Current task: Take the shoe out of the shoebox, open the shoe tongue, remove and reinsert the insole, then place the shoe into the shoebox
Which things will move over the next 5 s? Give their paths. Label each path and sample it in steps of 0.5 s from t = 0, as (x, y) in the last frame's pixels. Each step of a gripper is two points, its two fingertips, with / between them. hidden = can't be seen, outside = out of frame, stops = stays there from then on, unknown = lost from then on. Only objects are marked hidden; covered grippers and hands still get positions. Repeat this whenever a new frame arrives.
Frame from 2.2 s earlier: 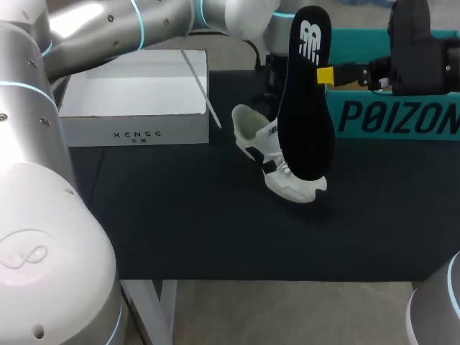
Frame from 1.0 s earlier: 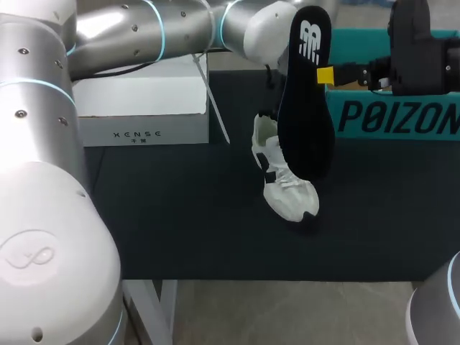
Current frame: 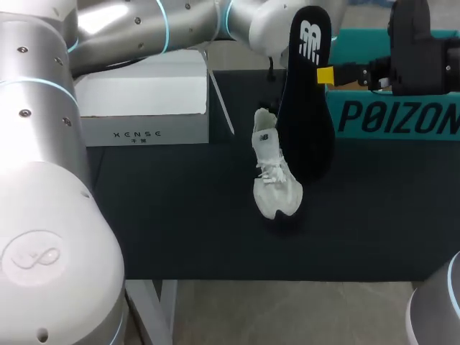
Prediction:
black and blue insole: (307, 97) (307, 97) (307, 97) (307, 97) (307, 97) (307, 97) (307, 97) (310, 96) (321, 63) (323, 52) (322, 48)
robot's left gripper: (281, 146)/(280, 145) (292, 145)/(279, 145) (291, 112)/(260, 122) (284, 82)/(259, 107) (274, 75)/(265, 105) (269, 76)/(267, 102) (272, 50)/(267, 82) (266, 43)/(259, 82) (270, 38)/(252, 76) (265, 38)/(252, 79) (266, 36)/(251, 75)
robot's right gripper: (318, 76)/(319, 76) (318, 76)/(319, 76) (318, 76)/(319, 76) (318, 76)/(319, 76) (318, 76)/(319, 76) (318, 76)/(319, 76) (318, 76)/(319, 76) (321, 74)/(321, 74) (333, 46)/(333, 46) (337, 32)/(338, 32) (343, 25)/(343, 26)

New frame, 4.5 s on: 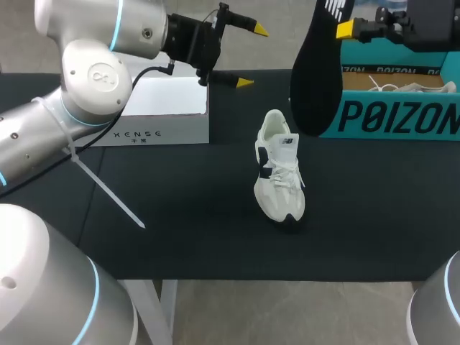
black and blue insole: (323, 52) (322, 48) (321, 43) (320, 39) (317, 41) (314, 43) (309, 46) (303, 50) (297, 55) (294, 44) (292, 29)
robot's left gripper: (265, 38)/(252, 79) (266, 36)/(251, 75) (271, 27)/(256, 59) (268, 22)/(266, 54) (294, 30)/(290, 59) (302, 35)/(296, 67) (310, 49)/(306, 66) (306, 53)/(306, 55) (294, 58)/(294, 59) (295, 44)/(294, 46) (290, 35)/(290, 37)
robot's right gripper: (337, 32)/(338, 32) (343, 25)/(343, 26) (349, 8)/(349, 9) (335, 15)/(334, 16) (328, 23)/(329, 24) (327, 18)/(327, 19) (318, 22)/(318, 23) (317, 21)/(317, 23) (336, 11)/(348, 37) (341, 15)/(355, 51) (340, 23)/(364, 47)

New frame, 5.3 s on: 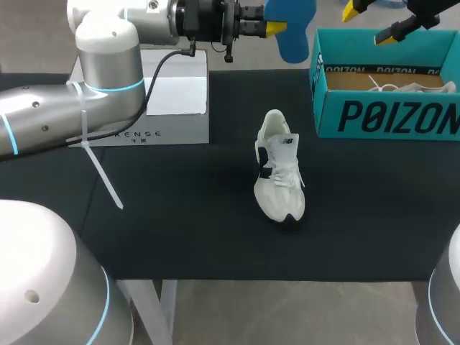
black and blue insole: (291, 19) (290, 23) (288, 25) (282, 22) (279, 22) (295, 34) (300, 42) (307, 41) (308, 43) (306, 44) (302, 42)
robot's left gripper: (286, 23)/(286, 25) (285, 18)/(285, 20) (278, 5)/(278, 6) (275, 1)/outside (272, 8)/(271, 6) (291, 33)/(291, 30) (294, 31)/(294, 29) (299, 29)/(299, 27) (303, 34)/(303, 32) (300, 33)/(301, 31) (292, 34)/(292, 32)
robot's right gripper: (343, 19)/(372, 40) (341, 25)/(371, 41) (334, 14)/(367, 26) (333, 19)/(366, 31) (329, 1)/(366, 8) outside outside (287, 9)/(333, 6) (287, 5)/(334, 7) stops

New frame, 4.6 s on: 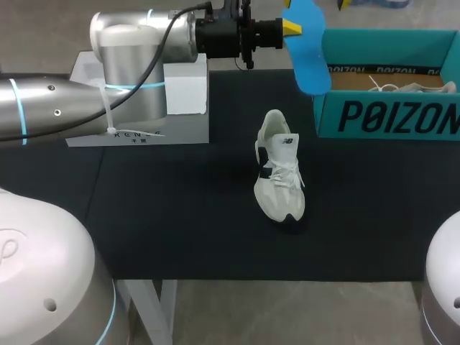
black and blue insole: (306, 44) (301, 41) (295, 39) (290, 36) (285, 30) (280, 23) (276, 11) (268, 2) (267, 11) (275, 6) (287, 7)
robot's left gripper: (300, 33)/(301, 32) (290, 29)/(290, 28) (289, 30)/(289, 29) (284, 35)/(284, 35) (282, 34)/(283, 35) (277, 30)/(278, 32) (276, 29)/(276, 32) outside/(261, 2) (264, 5)/(264, 7) outside/(276, 2) (291, 5)/(291, 7)
robot's right gripper: (288, 7)/(335, 9) (291, 4)/(336, 9) (295, 1)/(340, 10) outside/(341, 12) outside/(345, 4) outside/(343, 22) outside/(341, 33) outside/(339, 39) outside/(325, 30) outside/(311, 21) outside/(302, 13)

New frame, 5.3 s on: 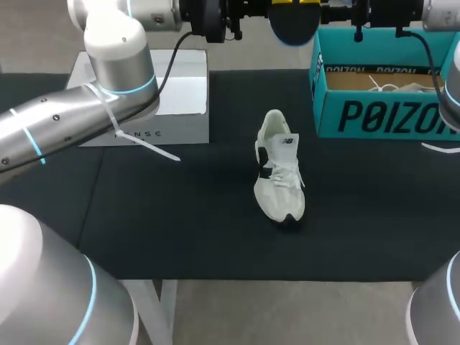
black and blue insole: (295, 7) (297, 7) (304, 7) (310, 7) (308, 10) (307, 14) (302, 15) (292, 31) (284, 56) (281, 72) (279, 75)
robot's left gripper: (291, 2)/(291, 5) outside/(293, 2) outside/(290, 16) (254, 7)/(245, 47) (212, 18)/(202, 58) stops
robot's right gripper: outside/(301, 9) (303, 5)/(303, 11) (307, 7)/(307, 9) (315, 8)/(315, 10) (315, 13)/(316, 15) (313, 25)/(313, 26) (313, 23)/(313, 24) (299, 49)/(299, 49) (291, 74)/(292, 74) (288, 92)/(288, 92) (286, 93)/(287, 93)

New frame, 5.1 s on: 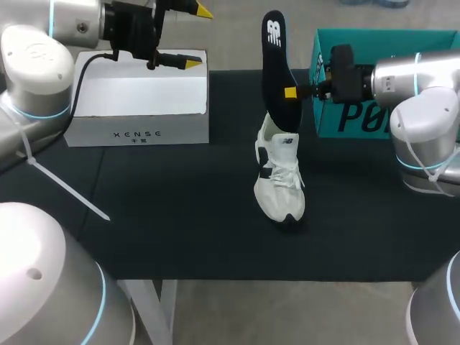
black and blue insole: (279, 75) (272, 73) (271, 88) (272, 100) (273, 112) (274, 120) (276, 125) (276, 127) (276, 135) (275, 142) (274, 145)
robot's right gripper: (286, 93)/(286, 93) (279, 93)/(279, 92) (277, 106)/(277, 106) (279, 117)/(280, 116) (277, 130)/(278, 130) (280, 139)/(281, 139) (277, 130)/(285, 127) (280, 123)/(281, 122) (277, 140)/(278, 139) (279, 119)/(281, 118) (276, 141)/(277, 141)

